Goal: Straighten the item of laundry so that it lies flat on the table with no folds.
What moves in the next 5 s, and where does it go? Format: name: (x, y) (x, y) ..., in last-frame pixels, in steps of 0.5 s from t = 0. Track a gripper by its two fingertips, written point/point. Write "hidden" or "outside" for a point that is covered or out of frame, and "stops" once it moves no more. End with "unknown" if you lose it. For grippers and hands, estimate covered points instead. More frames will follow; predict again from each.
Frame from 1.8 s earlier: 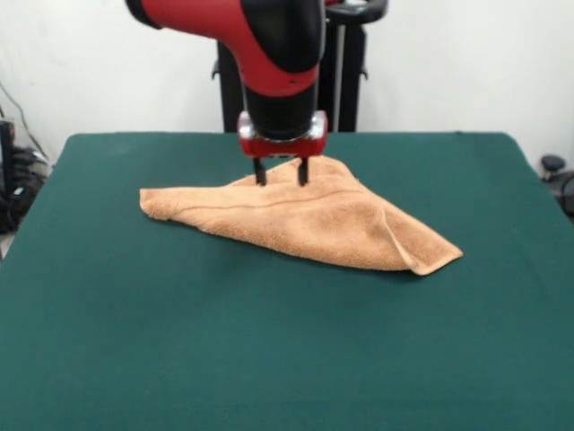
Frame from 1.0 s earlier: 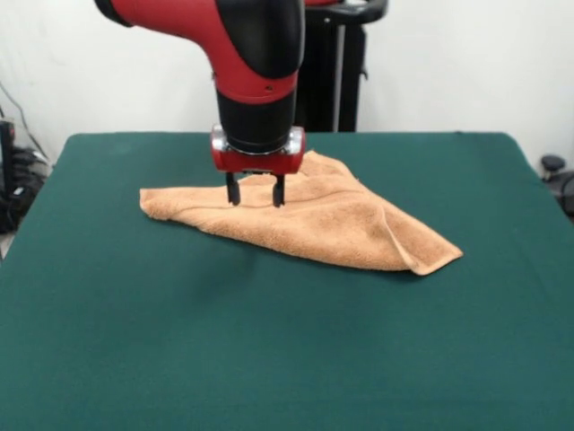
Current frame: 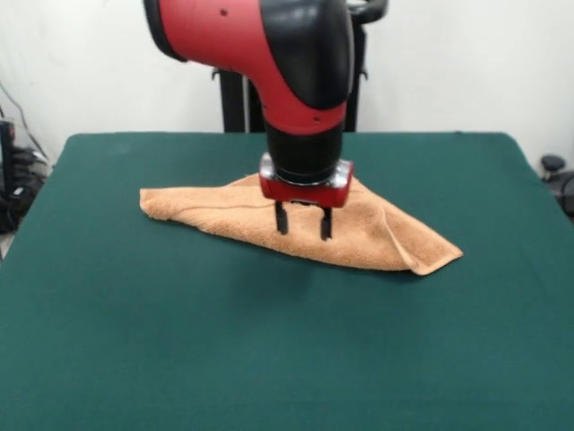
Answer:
gripper: (321, 239)/(290, 234) (351, 240)/(320, 234) (353, 232)/(324, 225) (361, 207)/(331, 201) (360, 195)/(331, 188) (349, 201)/(321, 195) (339, 216)/(312, 209) (318, 212)/(317, 212) stops

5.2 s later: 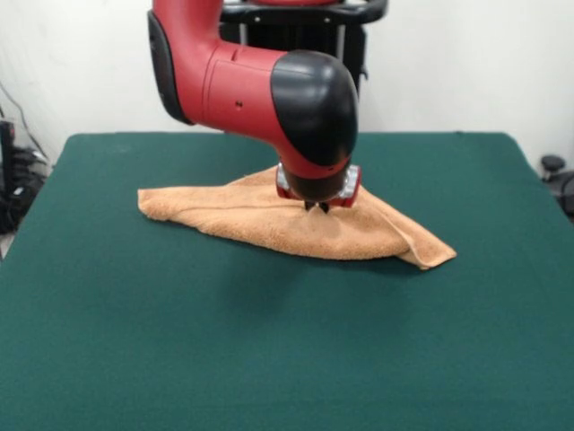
orange towel: (304, 215) (296, 221) (285, 235) (275, 252) (271, 259) stops
gripper: (318, 213)/(318, 213) (314, 214)/(313, 214) (300, 227)/(300, 226) (290, 243)/(289, 243) (298, 256)/(267, 250) (278, 250)/(246, 243) (265, 241)/(232, 233) (260, 259)/(226, 252) (259, 257)/(226, 249) (262, 241)/(229, 233) (265, 239)/(231, 231)

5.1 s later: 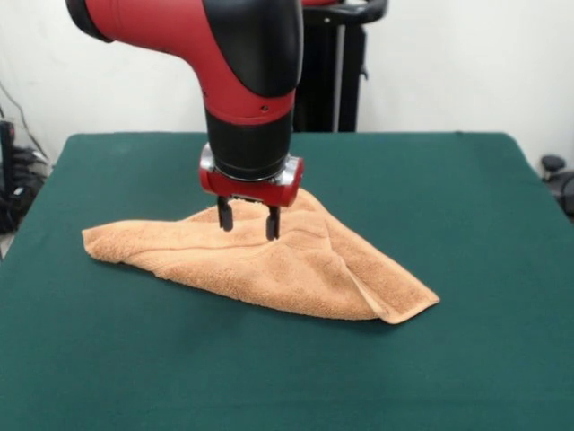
gripper: (266, 238)/(233, 231) (281, 245)/(247, 239) (297, 260)/(264, 255) (302, 259)/(270, 254) (302, 258)/(270, 253) (303, 258)/(270, 253) (305, 260)/(273, 255) (306, 262)/(275, 257) (291, 259)/(291, 259) (290, 257)/(290, 257) (287, 255)/(287, 255)

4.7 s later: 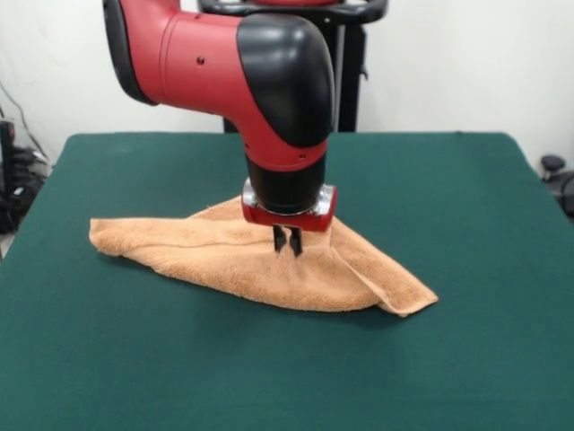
orange towel: (274, 256) (272, 260) (271, 261) (270, 261) (270, 262) (270, 262) (270, 260) (269, 258) (260, 256) (236, 287) (202, 343)
gripper: (289, 254)/(289, 254) (285, 260)/(285, 260) (284, 263)/(284, 263) (282, 262)/(282, 262) (287, 265)/(255, 259) (286, 265)/(253, 259) (273, 259)/(255, 256) (260, 256)/(260, 256) (249, 264)/(249, 264) (181, 353)/(181, 353) outside

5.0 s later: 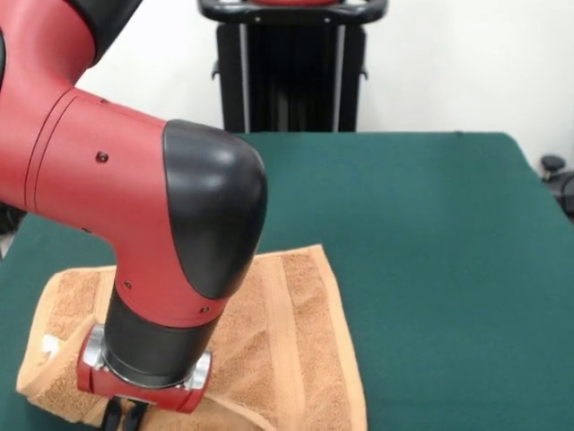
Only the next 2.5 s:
orange towel: (198, 348) (195, 354) (193, 359) (192, 362) stops
gripper: outside outside outside outside/(45, 419) (83, 378)/(26, 362) (54, 346)/outside

